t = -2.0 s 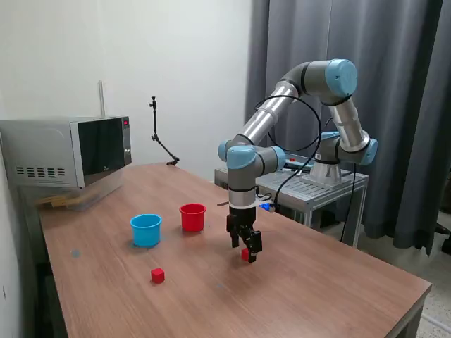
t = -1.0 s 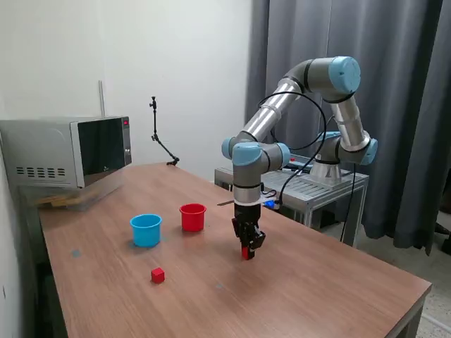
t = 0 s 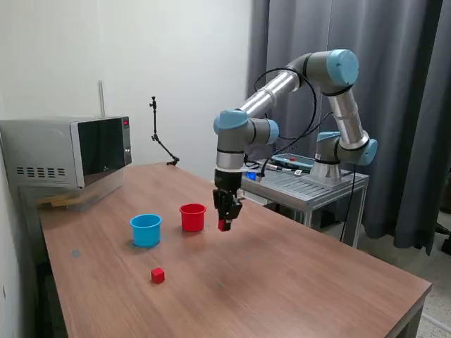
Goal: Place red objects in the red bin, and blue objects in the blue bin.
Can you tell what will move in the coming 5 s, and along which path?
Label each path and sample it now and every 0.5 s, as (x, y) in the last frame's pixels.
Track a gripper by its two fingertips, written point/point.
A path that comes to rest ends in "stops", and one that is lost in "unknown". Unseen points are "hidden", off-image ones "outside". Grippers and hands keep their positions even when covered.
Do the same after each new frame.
red cube: (224, 225) (215, 205) (204, 189) (200, 186) (198, 188) (196, 194) (196, 198) hidden hidden hidden hidden
gripper: (225, 227)/(225, 227) (219, 203)/(219, 203) (204, 191)/(204, 191) (199, 189)/(199, 189) (198, 192)/(198, 192) (196, 199)/(196, 199) (196, 201)/(196, 201) (196, 194)/(198, 203) (193, 192)/(196, 201) (181, 182)/(185, 191) (183, 183)/(194, 192)

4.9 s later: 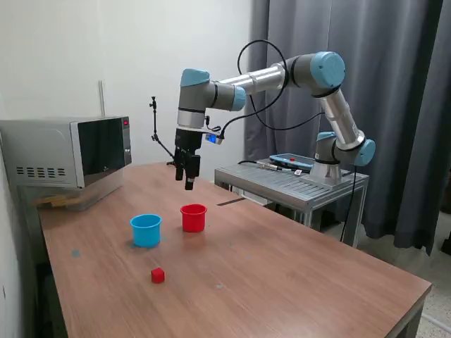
gripper: (180, 181)/(189, 190) (197, 187)/(214, 197) (191, 197)/(210, 207) (175, 215)/(193, 227) (158, 230)/(176, 244) (150, 246)/(168, 261) (154, 252)/(171, 268) (155, 260)/(172, 276) (155, 262)/(171, 278) stops

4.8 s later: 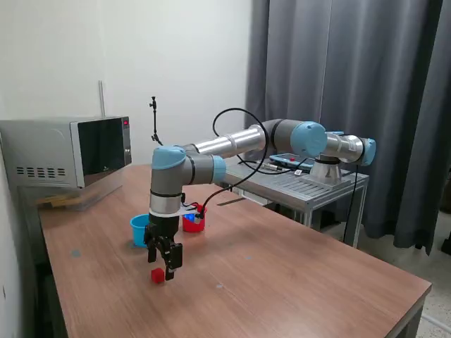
red cube: (158, 275) (158, 275) (158, 275) (158, 275) (157, 271) (158, 254) (168, 240) (177, 224) (182, 211) (184, 203) (193, 193)
gripper: (153, 263)/(169, 279) (152, 264)/(168, 280) (156, 272)/(162, 278) (159, 277)/(159, 277) (159, 275)/(159, 275) (159, 257)/(159, 257) (169, 241)/(169, 241) (177, 226)/(177, 226) (185, 213)/(185, 213) (183, 204)/(183, 204) (195, 194)/(195, 194)

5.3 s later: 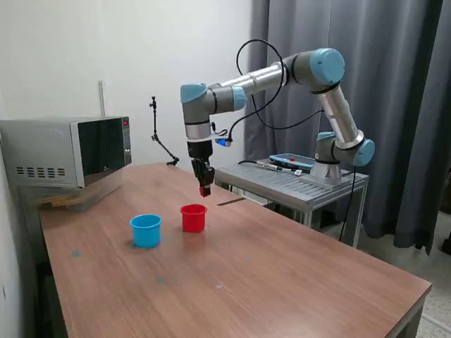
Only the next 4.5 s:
red cube: (204, 191) (202, 195) (196, 194) (192, 194) hidden hidden hidden hidden hidden hidden
gripper: (205, 193)/(205, 193) (203, 198)/(203, 198) (197, 197)/(197, 197) (193, 197)/(193, 197) (192, 197)/(192, 197) (190, 190)/(196, 198) (195, 186)/(201, 193) (210, 161)/(219, 167) (228, 123)/(244, 125) (250, 101)/(268, 101)

